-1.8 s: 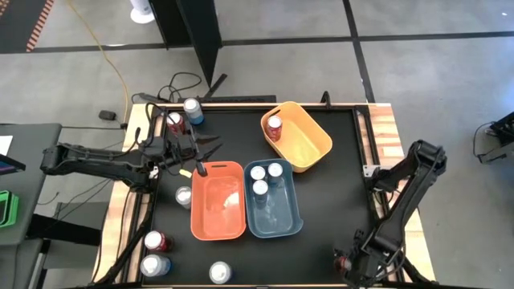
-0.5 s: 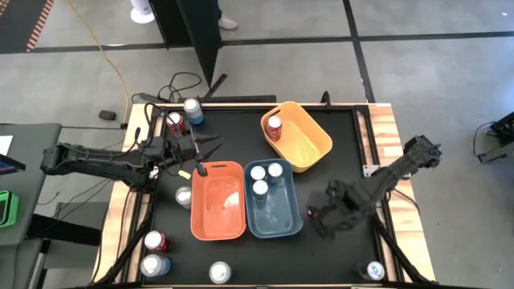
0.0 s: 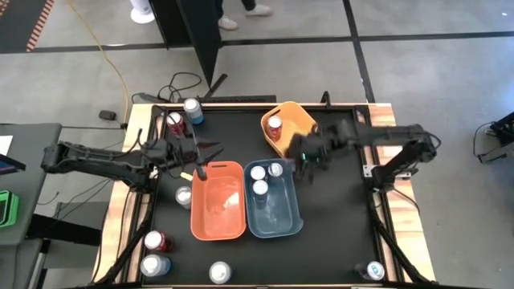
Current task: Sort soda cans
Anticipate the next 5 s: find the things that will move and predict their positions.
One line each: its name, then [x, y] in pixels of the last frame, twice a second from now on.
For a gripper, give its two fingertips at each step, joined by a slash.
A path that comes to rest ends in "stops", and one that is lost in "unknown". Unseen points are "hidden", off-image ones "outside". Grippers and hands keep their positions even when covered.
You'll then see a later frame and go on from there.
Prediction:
red soda can: [294, 155] [298, 121] [293, 118] [289, 118] [288, 118] [286, 117] stops
robot's right gripper: [297, 161]/[304, 145] [298, 122]/[307, 109] [290, 119]/[299, 108] [285, 122]/[293, 112] [285, 119]/[295, 108] [283, 118]/[292, 107] [279, 117]/[288, 105] [279, 116]/[289, 105] [280, 112]/[290, 99] [276, 112]/[286, 98] [278, 130]/[286, 113]

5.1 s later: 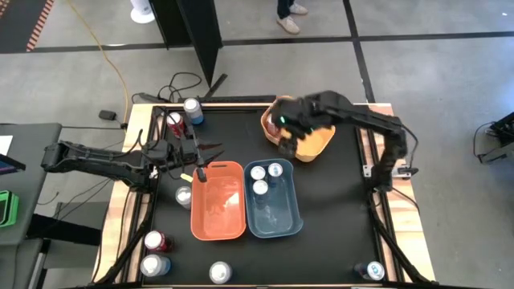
dark blue soda can: [370, 271] [370, 271] [370, 271] [370, 271] [370, 271] [370, 271] [369, 271] [366, 271] [365, 271] [364, 269] [351, 251]
robot's right gripper: [282, 140]/[290, 122] [321, 194]/[328, 175] [331, 214]/[337, 194] [323, 227]/[325, 206] [358, 246]/[364, 227] [377, 260]/[392, 244] [365, 279]/[380, 261] [363, 282]/[378, 264] [364, 280]/[375, 266] [362, 278]/[370, 266] [351, 246]/[356, 233]

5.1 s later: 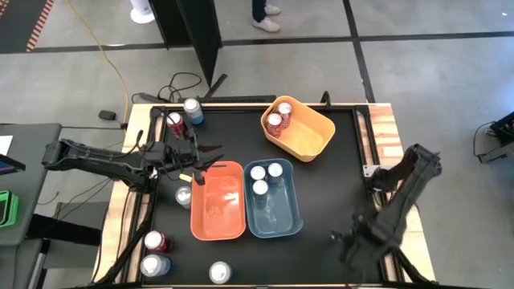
dark blue soda can: [348, 247] [312, 204] [282, 186] [275, 185] stops
robot's right gripper: [347, 240]/[352, 226] [312, 203]/[315, 188] [288, 192]/[289, 178] [278, 194]/[279, 182] [271, 188]/[275, 176] [269, 190]/[273, 178] [268, 192]/[272, 177] [266, 195]/[270, 178] [263, 193]/[266, 175] [263, 183]/[264, 163] [260, 169]/[261, 150]

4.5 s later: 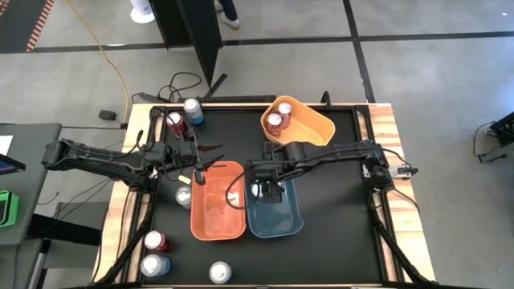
robot's left gripper: [223, 147]/[224, 155] [224, 150]/[226, 158] [217, 134]/[222, 141] [203, 93]/[215, 103] [197, 86]/[209, 94] [189, 88]/[201, 94] [184, 99]/[196, 103] [184, 99]/[199, 104] [186, 101]/[201, 106] [190, 107]/[204, 112] [190, 109]/[202, 114]
robot's right gripper: [263, 183]/[264, 163] [260, 169]/[261, 150] [269, 148]/[274, 130] [282, 169]/[286, 151] [287, 176]/[289, 157] [287, 176]/[289, 157] [288, 170]/[289, 151] stops

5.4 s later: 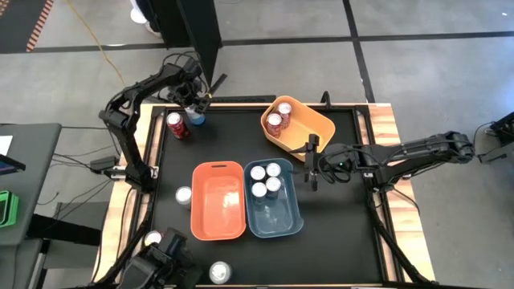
white and blue can: [194, 112] [199, 123] [203, 134] [207, 145] [217, 157] [226, 168] [231, 174] stops
robot's left gripper: [192, 110]/[203, 114] [200, 116]/[209, 123] [197, 115]/[206, 125] [203, 140]/[209, 154] [221, 164]/[225, 179] [229, 169]/[233, 183] [231, 171]/[235, 186] [232, 171]/[236, 187] [236, 165]/[239, 183] [221, 153]/[226, 173] [190, 171]/[199, 190]

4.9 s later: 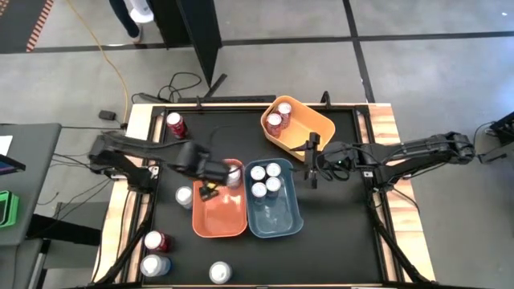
silver soda can: [185, 197] hidden hidden hidden hidden hidden hidden [206, 173] [212, 173] stops
robot's left gripper: [200, 166]/[208, 185] [170, 181]/[178, 199] [178, 187]/[184, 205] [182, 189]/[187, 206] [186, 191]/[189, 206] [172, 182]/[178, 196] [191, 163]/[198, 178] [203, 165]/[209, 179] [207, 165]/[213, 179] [209, 169]/[215, 182] [211, 167]/[218, 184]

